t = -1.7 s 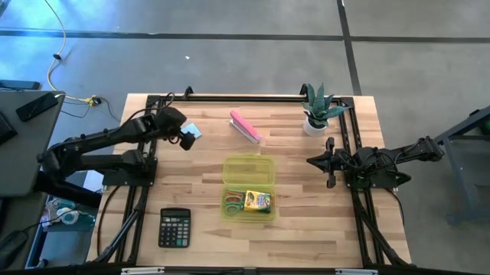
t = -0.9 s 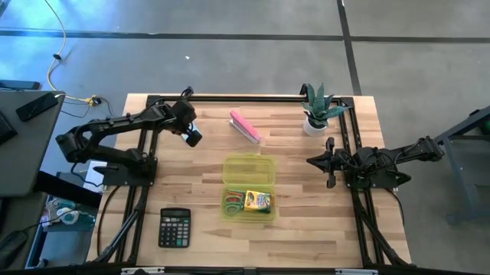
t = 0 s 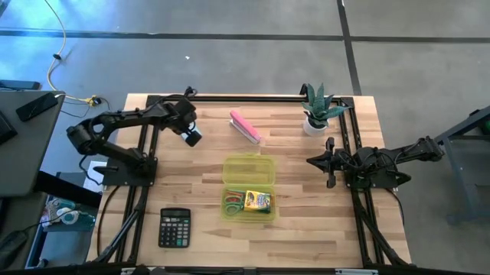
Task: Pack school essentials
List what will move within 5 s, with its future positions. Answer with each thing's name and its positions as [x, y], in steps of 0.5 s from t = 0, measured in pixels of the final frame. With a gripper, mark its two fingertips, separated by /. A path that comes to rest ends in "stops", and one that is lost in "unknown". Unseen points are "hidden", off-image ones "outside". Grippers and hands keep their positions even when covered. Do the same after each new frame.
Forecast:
light blue sticky note pad: [191, 132] [191, 133] [191, 133] [191, 134] [192, 134] [198, 143] [209, 160] [224, 184] [233, 196] stops
robot's left gripper: [184, 127]/[195, 138] [185, 127]/[196, 138] [185, 127]/[196, 138] [185, 128]/[197, 138] [187, 132]/[197, 141] [195, 140]/[202, 150] [211, 154]/[216, 167] [228, 179]/[230, 195] [238, 192]/[239, 209] [235, 190]/[238, 210] [234, 183]/[235, 205]

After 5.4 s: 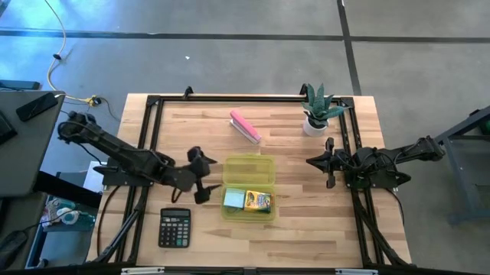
robot's left gripper: [218, 164]/[222, 185] [206, 160]/[213, 178] [206, 163]/[213, 179] [211, 172]/[216, 189] [214, 184]/[218, 201] [216, 186]/[220, 203] [216, 187]/[220, 203] [216, 188]/[220, 204] [216, 189]/[220, 205] [214, 200]/[215, 217] [216, 207]/[216, 225]
robot's right gripper: [306, 161]/[306, 161] [306, 161]/[306, 161] [306, 161]/[306, 161] [306, 160]/[306, 160] [307, 152]/[307, 152] [319, 130]/[319, 130] [318, 137]/[318, 137] [294, 144]/[294, 143] [282, 148]/[286, 142] [273, 153]/[277, 147] [268, 157]/[272, 151]

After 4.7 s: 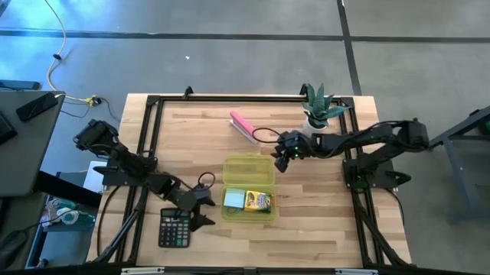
robot's left gripper: [215, 206]/[214, 224] [218, 210]/[218, 228] [225, 219]/[224, 238] [225, 211]/[226, 230] [225, 209]/[226, 228] [225, 209]/[226, 227] [224, 208]/[226, 227] [224, 207]/[226, 226] [219, 200]/[222, 218] [212, 183]/[215, 200] [211, 167]/[215, 177]
robot's right gripper: [271, 155]/[275, 149] [266, 156]/[270, 151] [267, 156]/[271, 152] [268, 159]/[272, 155] [266, 167]/[270, 164] [266, 169]/[269, 166] [265, 169]/[268, 166] [265, 176]/[267, 172] [269, 180]/[270, 174] [270, 185]/[270, 177] [270, 188]/[271, 180]

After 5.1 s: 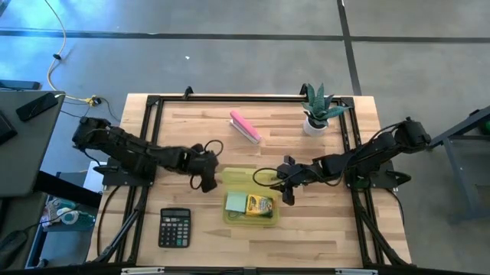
yellow crayon box: [260, 206] [260, 206] [260, 206] [260, 206] [260, 206] [260, 206] [260, 206] [260, 206] [259, 201] [258, 196] [256, 189]
robot's left gripper: [212, 165]/[215, 173] [221, 162]/[221, 162] [231, 164]/[231, 164] [231, 171]/[231, 171] [231, 172]/[231, 172] [231, 172]/[231, 172] [231, 172]/[231, 172] [231, 172]/[231, 172] [231, 172]/[231, 172] [233, 184]/[233, 184] [229, 201]/[229, 201]
robot's right gripper: [270, 188]/[271, 180] [270, 188]/[271, 180] [270, 188]/[271, 180] [270, 189]/[271, 181] [273, 185]/[273, 176] [281, 183]/[281, 173] [278, 217]/[278, 206] [263, 244]/[262, 233] [257, 242]/[257, 231] [253, 225]/[255, 215] [252, 221]/[255, 211]

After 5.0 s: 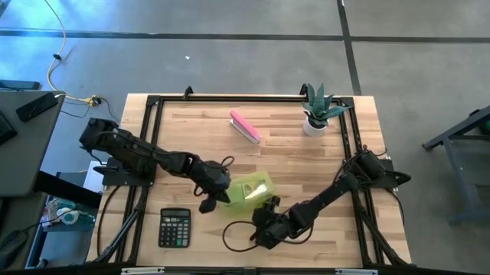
yellow crayon box: [256, 189] [250, 180] [250, 180] [252, 182] [255, 184] stops
robot's left gripper: [229, 201]/[229, 201] [230, 200]/[230, 200] [230, 201]/[230, 201] [227, 199]/[227, 199] [230, 190]/[230, 190] [228, 194]/[228, 194] [223, 185]/[223, 185] [191, 169]/[191, 169] [181, 168]/[181, 168] [190, 170]/[190, 170] [193, 171]/[193, 171]
robot's right gripper: [252, 221]/[255, 211] [252, 234]/[254, 223] [252, 189]/[256, 180] [256, 190]/[261, 181] [258, 199]/[264, 190] [260, 194]/[265, 185] [263, 189]/[267, 178] [272, 175]/[274, 163] [284, 182]/[284, 169] [297, 184]/[295, 173] [314, 175]/[312, 163]

